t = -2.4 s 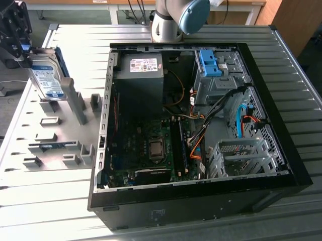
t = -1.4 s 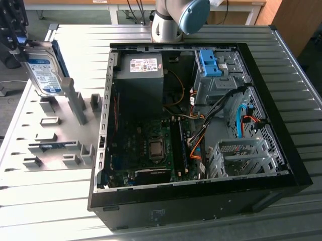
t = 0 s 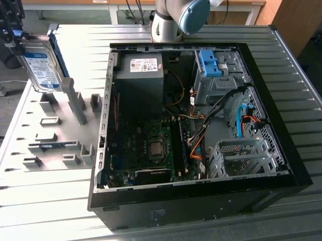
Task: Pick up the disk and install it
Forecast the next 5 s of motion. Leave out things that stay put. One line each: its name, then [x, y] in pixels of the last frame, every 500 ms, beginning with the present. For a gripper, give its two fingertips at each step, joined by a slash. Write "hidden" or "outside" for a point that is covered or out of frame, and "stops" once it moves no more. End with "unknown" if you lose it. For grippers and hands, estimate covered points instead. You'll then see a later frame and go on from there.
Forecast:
hard disk in blue caddy: [43, 64] [42, 63] [41, 61] [40, 59] [40, 57] [39, 54] [38, 52] [36, 50] [35, 47] [34, 43] [32, 40]
gripper: [1, 74]/outside [1, 74]/outside outside outside outside outside outside outside outside outside outside

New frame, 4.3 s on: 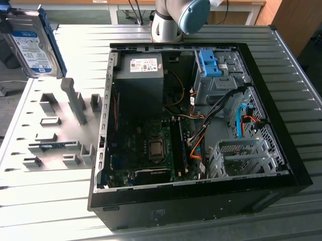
hard disk in blue caddy: [34, 45] [33, 42] [31, 39] [29, 35] [27, 31] [26, 27] [24, 24] [22, 20] [21, 17] [19, 14] [18, 12]

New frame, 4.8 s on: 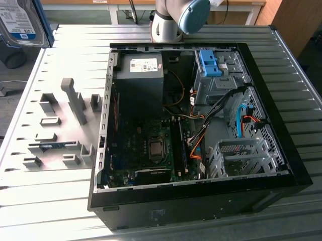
hard disk in blue caddy: [19, 13] [18, 11] [17, 9] [17, 8] [16, 6] [15, 5] [14, 4] [13, 3] [12, 2] stops

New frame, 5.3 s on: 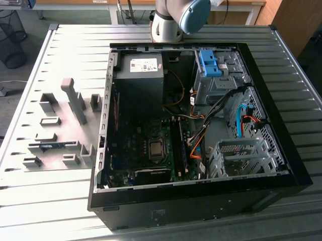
hard disk in blue caddy: [10, 2] [9, 2] [9, 2] [10, 2] [11, 2] [12, 2] [14, 2] [15, 2] [17, 2] [20, 2] [23, 2]

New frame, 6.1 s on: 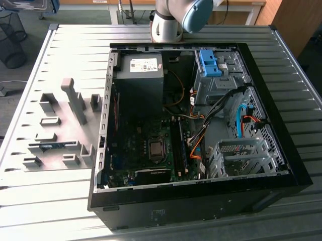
hard disk in blue caddy: [30, 2] [34, 2] [37, 2] [41, 2] [44, 2] [45, 2] [45, 2] [47, 2] [49, 2] [53, 2] [58, 2]

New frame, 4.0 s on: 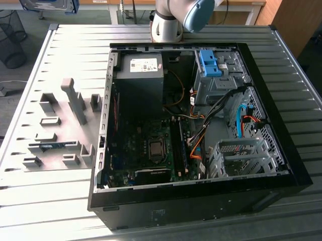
hard disk in blue caddy: [49, 2] [53, 2] [58, 2] [62, 2] [66, 2] [69, 2] [71, 2] [73, 2] stops

